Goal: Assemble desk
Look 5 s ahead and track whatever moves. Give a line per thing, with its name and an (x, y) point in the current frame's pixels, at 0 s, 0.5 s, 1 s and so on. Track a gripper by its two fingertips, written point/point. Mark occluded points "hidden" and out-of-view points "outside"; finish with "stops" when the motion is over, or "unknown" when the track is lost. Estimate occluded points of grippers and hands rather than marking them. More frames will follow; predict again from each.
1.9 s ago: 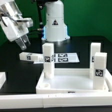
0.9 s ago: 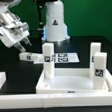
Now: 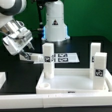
white desk leg: (31, 57) (31, 57) (30, 56) (30, 56) (26, 59) (25, 61) (25, 61) (25, 61) (25, 61) (25, 61) (24, 59)
gripper: (32, 51)/(28, 56) (32, 54)/(30, 58) (29, 54)/(29, 56) (29, 56)/(31, 56) (23, 59)/(27, 58) (21, 59)/(29, 57) (16, 55)/(24, 54) (14, 56)/(21, 57) (14, 59)/(20, 61) (17, 60)/(22, 63) (17, 60)/(20, 61)

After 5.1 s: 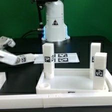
white desk leg: (23, 59) (19, 50) (14, 45) (20, 45) (35, 51) (38, 56) (41, 61) (44, 66) (45, 69) (46, 70) (46, 70)
gripper: (16, 58)/(18, 59) (13, 52)/(16, 52) (7, 41)/(12, 40) (16, 37)/(24, 36) (27, 39)/(35, 39) (37, 48)/(47, 48) (40, 52)/(50, 53) (39, 56)/(49, 57) (41, 58)/(51, 59) (35, 58)/(56, 60) (30, 56)/(51, 58)

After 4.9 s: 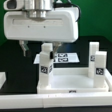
white desk leg: (46, 70) (46, 70) (45, 70) (47, 70) (47, 70) (46, 71) (48, 71) (49, 71) (48, 71) (47, 71) (46, 71)
white desk top with attached legs: (72, 81) (73, 81) (73, 80) (70, 80) stops
gripper: (30, 56)/(51, 58) (31, 58)/(52, 61) (38, 59)/(45, 61) (47, 60)/(48, 62) (49, 59)/(49, 62) (41, 58)/(56, 62) (38, 58)/(59, 58) (44, 58)/(52, 59) (46, 58)/(46, 61) (46, 57)/(48, 63) (42, 58)/(58, 61)

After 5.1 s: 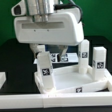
white desk leg: (46, 71) (48, 71) (49, 72) (50, 72) (50, 72) (50, 72) (50, 72) (53, 72) (53, 72) (49, 73) (50, 73)
gripper: (41, 58)/(59, 61) (39, 59)/(58, 59) (44, 58)/(52, 60) (48, 58)/(48, 61) (44, 57)/(52, 62) (39, 59)/(58, 61) (41, 59)/(58, 61) (50, 58)/(53, 62) (51, 60)/(49, 63) (51, 60)/(49, 63) (46, 59)/(59, 64)

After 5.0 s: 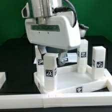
white desk leg: (50, 73) (51, 73) (51, 73) (50, 73) (51, 73) (51, 73) (51, 73) (52, 73) (48, 73) (48, 73) (48, 71)
white desk top with attached legs: (69, 80) (69, 80) (69, 79) (69, 80) (68, 79) (68, 79) (68, 79) (68, 79) (66, 79) (68, 79) (74, 79)
gripper: (46, 59)/(59, 64) (44, 61)/(60, 63) (47, 61)/(50, 64) (49, 61)/(48, 64) (55, 62)/(48, 65) (54, 62)/(53, 67) (47, 62)/(58, 66) (48, 64)/(54, 66) (48, 62)/(45, 65) (50, 63)/(43, 66) (51, 61)/(44, 65)

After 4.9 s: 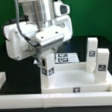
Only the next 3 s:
white desk leg: (48, 71) (49, 72) (49, 72) (48, 72) (47, 71) (46, 72) (46, 73)
white desk top with attached legs: (74, 78) (73, 80) (73, 80) (73, 80) (72, 80) (73, 81) (74, 82)
gripper: (51, 61)/(43, 65) (52, 60)/(44, 65) (51, 58)/(49, 66) (42, 59)/(54, 64) (45, 60)/(49, 63) (46, 60)/(42, 64) (47, 60)/(42, 64)

